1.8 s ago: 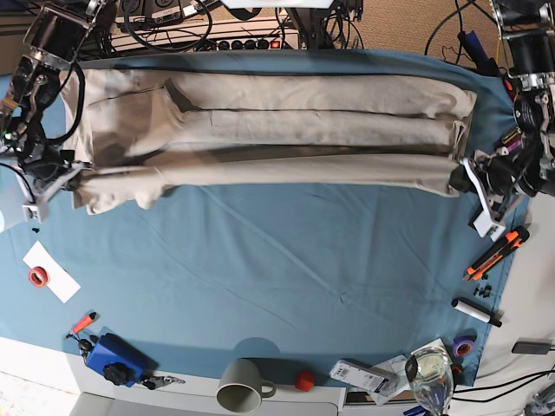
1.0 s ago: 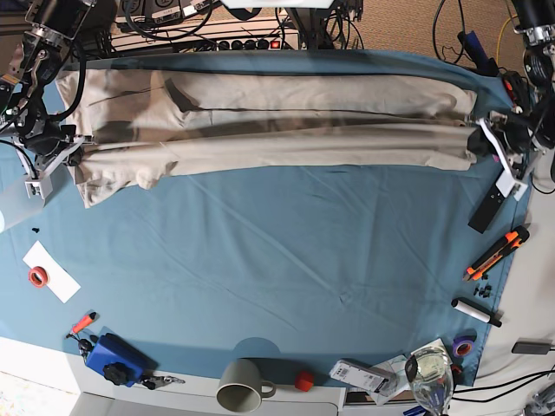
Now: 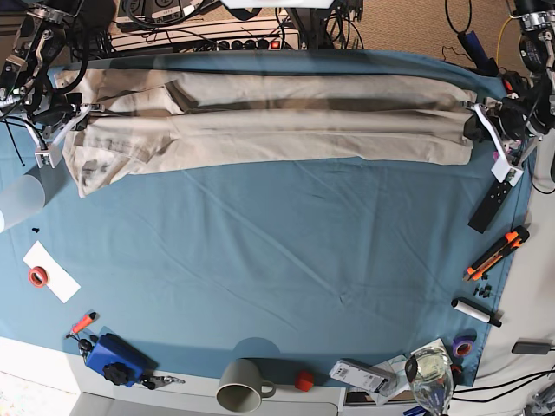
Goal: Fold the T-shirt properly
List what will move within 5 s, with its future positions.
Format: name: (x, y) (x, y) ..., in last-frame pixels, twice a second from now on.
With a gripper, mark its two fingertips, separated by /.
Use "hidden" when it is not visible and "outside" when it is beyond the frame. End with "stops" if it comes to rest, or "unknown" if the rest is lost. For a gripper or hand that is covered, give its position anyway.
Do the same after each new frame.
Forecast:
beige T-shirt: (258, 120) (257, 120) (257, 120) (257, 120) (256, 120) (255, 120) (247, 120) (222, 122) (202, 123) (194, 123) (192, 123)
robot's left gripper: (467, 138)/(465, 138) (469, 137)/(453, 131) (489, 145)/(466, 137) (458, 123)/(437, 123) (437, 122)/(434, 123) (443, 121)/(440, 121) (412, 137)/(409, 136) (316, 117)/(313, 115) (237, 128)/(234, 125) (211, 141)/(208, 138) (199, 142)/(182, 125)
robot's right gripper: (85, 115)/(84, 115) (91, 112)/(76, 113) (81, 127)/(65, 128) (81, 128)/(65, 129) (81, 128)/(65, 129) (80, 131)/(65, 132) (76, 137)/(60, 138) (71, 140)/(54, 141) (62, 140)/(46, 140) stops

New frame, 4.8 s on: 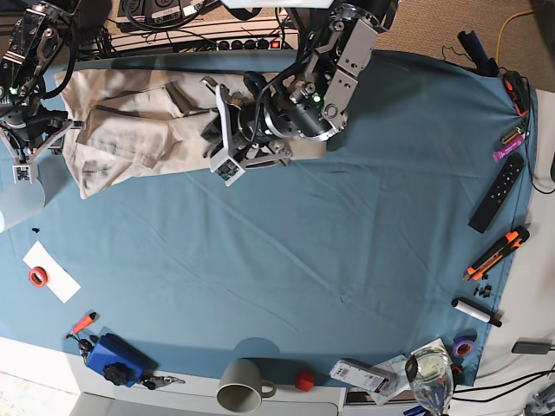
robot's left gripper: (204, 141)/(199, 136) (195, 139)/(181, 122) (256, 177)/(255, 177) (244, 109)/(244, 108) (211, 99)/(211, 98) (219, 110)/(218, 109) (212, 112)/(211, 111) (251, 166)/(250, 166) (343, 182)/(342, 182) (351, 155)/(350, 154) (349, 154)/(348, 154)
robot's right gripper: (62, 141)/(46, 141) (62, 141)/(46, 141) (61, 143)/(45, 143) (60, 146)/(43, 146) (60, 146)/(43, 146) (60, 143)/(43, 144) (60, 146)/(43, 146) (59, 149)/(43, 149) (60, 154)/(43, 154) (88, 145)/(74, 146) (63, 129)/(52, 127)

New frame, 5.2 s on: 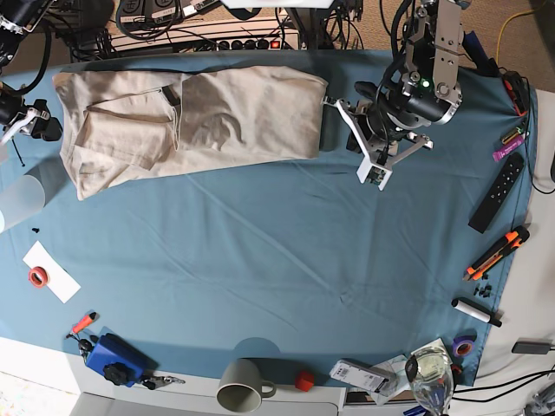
beige T-shirt: (190, 121) (190, 121) (193, 121) (154, 141) (160, 141) (175, 135) (181, 132) (202, 127) (204, 130) stops
robot's left gripper: (348, 151)/(348, 150) (348, 150)/(348, 150) (348, 150)/(348, 150) (348, 150)/(348, 150) (354, 150)/(353, 150) (373, 139)/(372, 139) (430, 143)/(429, 143) (427, 144)/(426, 144) (427, 147)/(427, 147) (429, 142)/(428, 142) (393, 145)/(392, 144)
robot's right gripper: (61, 126)/(51, 125) (83, 114)/(66, 112) (111, 120)/(105, 120) (68, 168)/(65, 167) (91, 173)/(88, 173) (131, 152)/(128, 154) (152, 145)/(149, 147) (202, 121)/(199, 124) (229, 120)/(218, 133) (201, 139)/(189, 150) (182, 123)/(170, 128)

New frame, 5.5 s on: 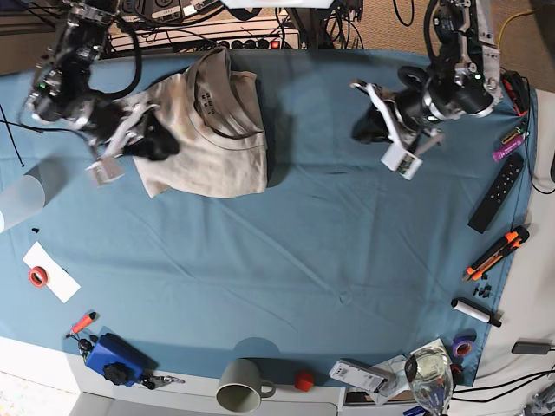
beige T-shirt: (200, 133) (199, 133) (199, 133) (207, 132) (214, 132) (221, 132) (234, 132) (254, 130) (251, 136) (236, 146) (228, 151)
robot's left gripper: (350, 139)/(349, 139) (321, 124)/(307, 112) (322, 124)/(307, 112) (321, 124)/(307, 112) (311, 117)/(297, 103) (301, 137)/(278, 123) (298, 120)/(274, 107) (304, 105)/(282, 94) (279, 119)/(272, 116) (276, 145)/(271, 142) (275, 163)/(271, 159)
robot's right gripper: (173, 144)/(161, 150) (104, 134)/(83, 141) (133, 140)/(116, 144) (148, 117)/(132, 121) (179, 116)/(167, 119) (180, 116)/(169, 119) (202, 116)/(191, 119) (246, 97)/(235, 104) (247, 96)/(236, 104) (197, 114)/(182, 121) (163, 122)/(147, 127)

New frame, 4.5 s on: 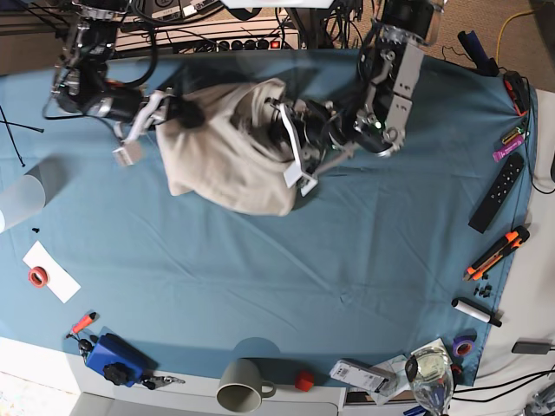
beige T-shirt: (236, 146) (228, 151) (223, 158) (228, 171) (228, 171) (228, 171) (228, 171) (228, 170) (227, 169) (224, 174) (208, 184)
robot's left gripper: (276, 145)/(271, 142) (275, 163)/(271, 159) (261, 145)/(258, 141) (275, 171)/(271, 167) (276, 170)/(272, 166) (276, 170)/(272, 166) (276, 170)/(272, 166) (276, 169)/(272, 165) (276, 169)/(272, 165) (271, 191)/(269, 187) (247, 222)/(246, 216)
robot's right gripper: (197, 114)/(182, 121) (163, 122)/(147, 127) (199, 111)/(183, 119) (206, 127)/(189, 136) (221, 118)/(204, 129) (220, 118)/(203, 128) (220, 118)/(203, 128) (208, 116)/(190, 126) (173, 121)/(153, 129) (144, 109)/(123, 114) (141, 107)/(120, 113)

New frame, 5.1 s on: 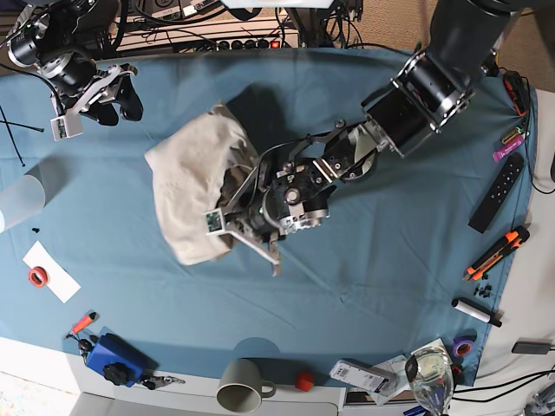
beige T-shirt: (205, 186) (206, 189) (206, 192) (206, 192) (206, 192) (206, 192) (206, 192) (207, 192) (211, 197) (215, 202) (218, 209)
robot's left gripper: (239, 231)/(237, 226) (226, 234)/(224, 225) (258, 292)/(248, 278) (261, 227)/(249, 216) (248, 221)/(237, 209) (251, 213)/(242, 201) (257, 224)/(246, 210) (253, 204)/(248, 198) (259, 232)/(257, 230) (256, 247)/(254, 244) (252, 271)/(250, 268)

